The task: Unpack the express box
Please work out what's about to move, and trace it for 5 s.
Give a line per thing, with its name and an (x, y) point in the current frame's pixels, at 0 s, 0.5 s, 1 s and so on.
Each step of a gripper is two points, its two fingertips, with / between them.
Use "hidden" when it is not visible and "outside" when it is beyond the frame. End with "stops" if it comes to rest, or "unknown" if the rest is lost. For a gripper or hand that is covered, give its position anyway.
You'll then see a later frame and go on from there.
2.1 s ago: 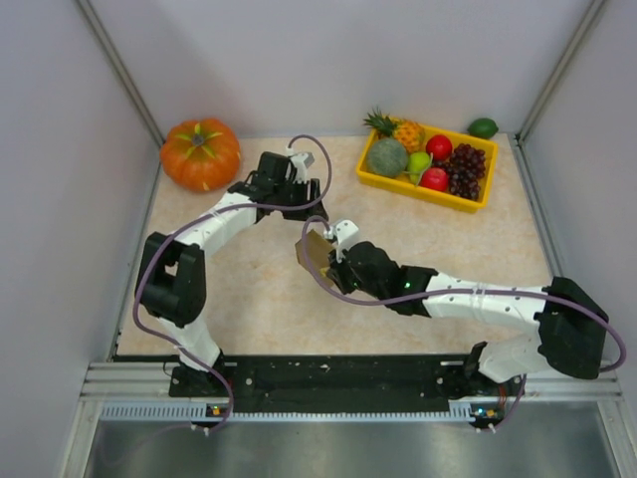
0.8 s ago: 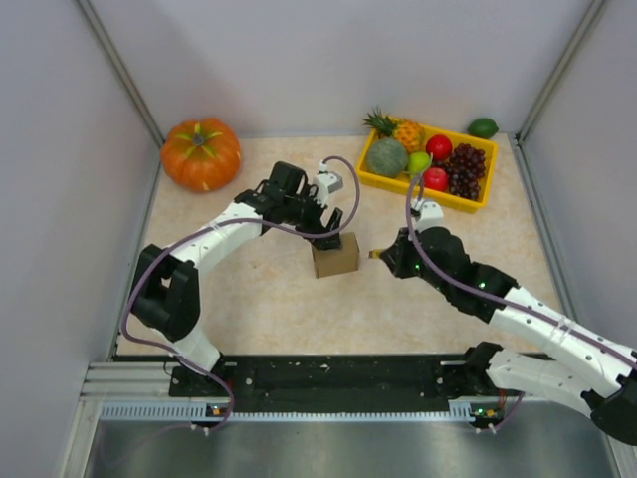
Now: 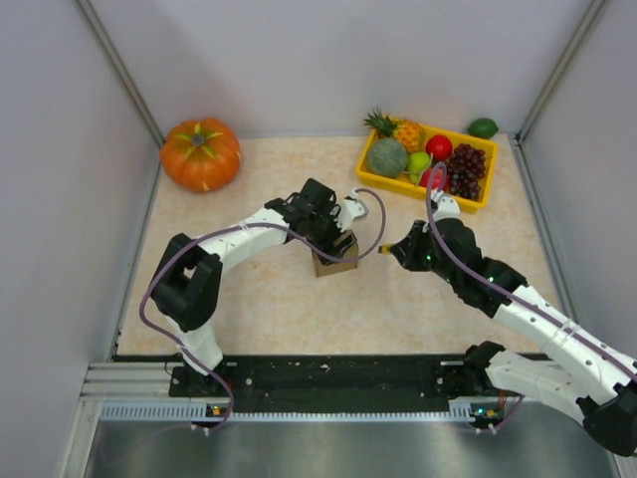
yellow utility knife: (405, 248) (395, 246) (385, 245) (380, 237) (378, 237) stops
robot's right gripper: (395, 247)/(396, 247) (387, 244)/(388, 244) (378, 243)/(379, 243) (373, 232)/(374, 232) (371, 233)/(372, 233) (372, 233)/(373, 233) (372, 233)/(373, 234) (372, 234)/(372, 234) stops

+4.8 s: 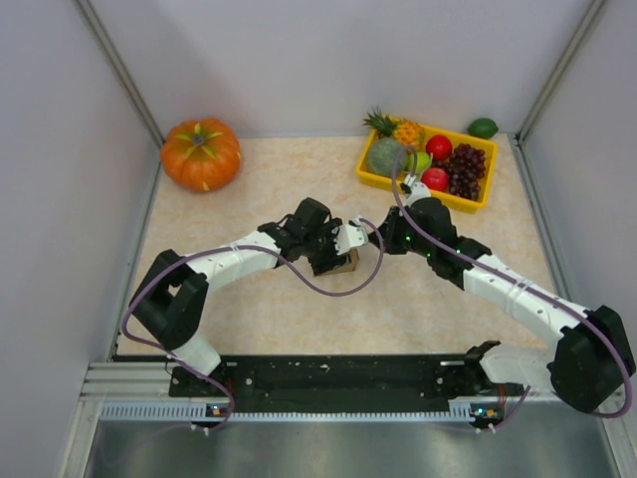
yellow utility knife: (375, 239) (380, 244) (393, 245) (405, 243) (406, 254) (407, 266) (408, 273) stops
robot's left gripper: (330, 246)/(335, 267) (331, 245)/(336, 266) (331, 244)/(337, 265) (329, 242)/(340, 271) (327, 208)/(344, 238) (300, 186)/(328, 214) (298, 210)/(312, 217) (327, 288)/(329, 289) (317, 261)/(320, 261) (317, 255)/(320, 254) (315, 268)/(318, 266)
robot's right gripper: (370, 238)/(371, 238) (373, 244)/(374, 244) (386, 246)/(387, 247) (402, 250)/(403, 250) (402, 256)/(407, 258) (416, 244)/(443, 252) (400, 216)/(408, 217) (346, 215)/(348, 215) (351, 245)/(353, 245) (344, 249)/(345, 249) (347, 240)/(350, 240)

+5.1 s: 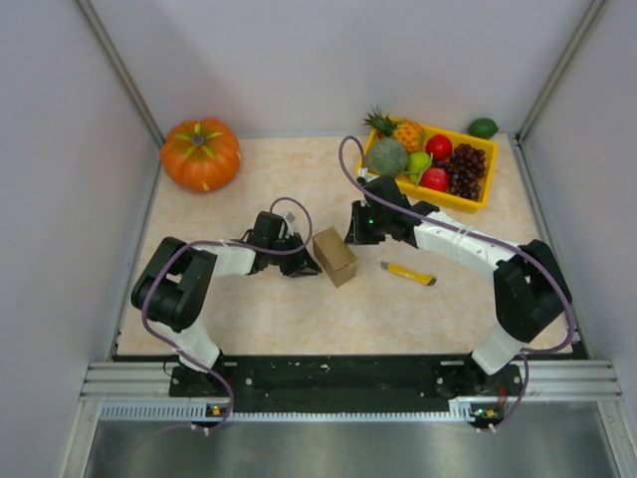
brown cardboard box: (335, 257) (330, 259) (322, 263) (322, 265) (335, 262) (337, 260) (335, 259) (325, 261) (308, 266) stops
robot's left gripper: (318, 271)/(321, 269) (318, 266)/(320, 264) (261, 269)/(270, 264) (255, 268)/(272, 257) (258, 270)/(276, 258) (286, 271)/(298, 263) (314, 268)/(323, 260) (298, 264)/(305, 258) (267, 260)/(282, 251) (281, 263)/(291, 257) (285, 261)/(289, 259)
robot's right gripper: (346, 242)/(349, 242) (335, 246)/(337, 245) (318, 257)/(324, 256) (304, 256)/(321, 252) (322, 251)/(326, 250) (348, 227)/(353, 227) (346, 245)/(351, 245) (327, 251)/(333, 250) (318, 252)/(333, 249) (313, 259)/(338, 252) (307, 264)/(332, 257)

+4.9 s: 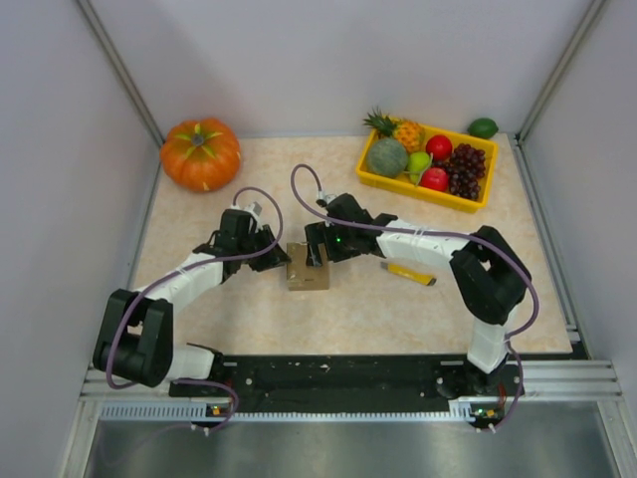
brown cardboard box: (308, 266) (308, 266) (308, 266) (307, 266) (307, 265) (306, 265) (305, 264) (303, 264) (303, 264) (303, 260) (301, 251)
robot's left gripper: (284, 262)/(289, 259) (282, 260)/(288, 258) (281, 259)/(285, 258) (278, 260)/(281, 259) (278, 261)/(282, 259) (279, 264)/(287, 261) (278, 269)/(284, 267) (271, 271)/(271, 271) (270, 276)/(277, 273) (278, 263)/(278, 263) (276, 249)/(276, 249)
robot's right gripper: (308, 264)/(332, 257) (309, 264)/(332, 258) (312, 262)/(327, 258) (312, 262)/(327, 258) (311, 261)/(326, 257) (311, 261)/(326, 257) (311, 261)/(326, 257) (310, 260)/(325, 256) (310, 259)/(325, 256) (314, 254)/(336, 249) (316, 238)/(339, 232)

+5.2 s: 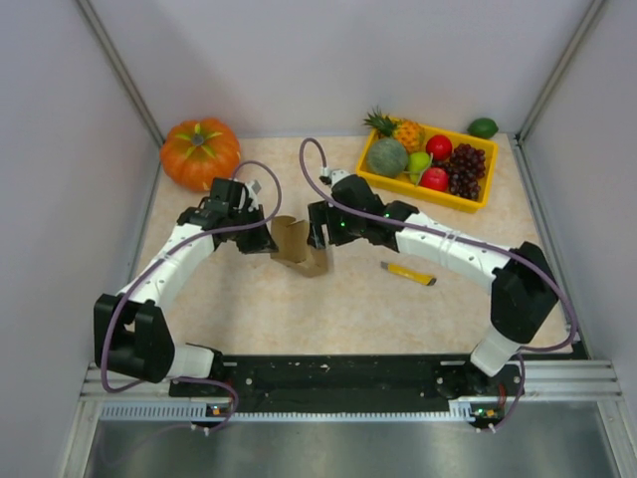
brown cardboard box: (301, 247) (299, 245) (301, 243) (303, 243) (304, 244) (304, 248) (306, 258) stops
small white tube: hidden hidden (300, 249) (304, 251) (304, 251) (306, 255) (314, 263) (316, 268) (315, 269) (317, 268) (320, 265)
robot's left gripper: (277, 249)/(277, 249) (274, 247)/(274, 247) (276, 239)/(276, 239) (275, 241)/(275, 241) (276, 238)/(276, 238) (270, 242)/(270, 242) (261, 264)/(261, 264) stops
robot's right gripper: (309, 242)/(331, 235) (311, 253)/(322, 250) (326, 256)/(338, 254) (339, 249)/(355, 247) (320, 243)/(325, 242) (321, 259)/(330, 259) (311, 254)/(323, 254) (317, 260)/(327, 259) (313, 266)/(325, 266) (314, 266)/(320, 265) (317, 260)/(321, 260)

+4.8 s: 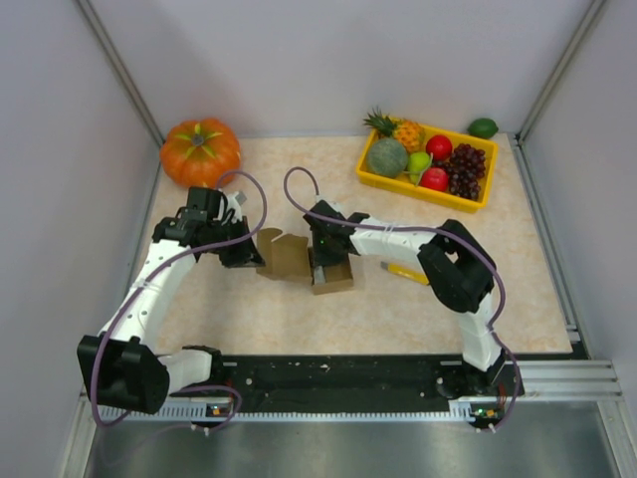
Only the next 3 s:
brown cardboard box: (308, 262) (303, 255) (298, 244) (299, 243) (301, 243) stops
small white tube: (318, 268) (331, 256) (358, 240) (357, 261) stops
robot's left gripper: (264, 263)/(264, 263) (257, 258)/(257, 258) (255, 242)/(255, 242) (257, 234)/(259, 234) (249, 231)/(267, 227) (213, 235)/(240, 232) (180, 265)/(215, 262)
robot's right gripper: (316, 264)/(320, 264) (316, 232)/(321, 232) (356, 225)/(360, 225) (354, 251)/(358, 251) (347, 239)/(373, 239) (394, 218)/(424, 216) (477, 208)/(511, 204)

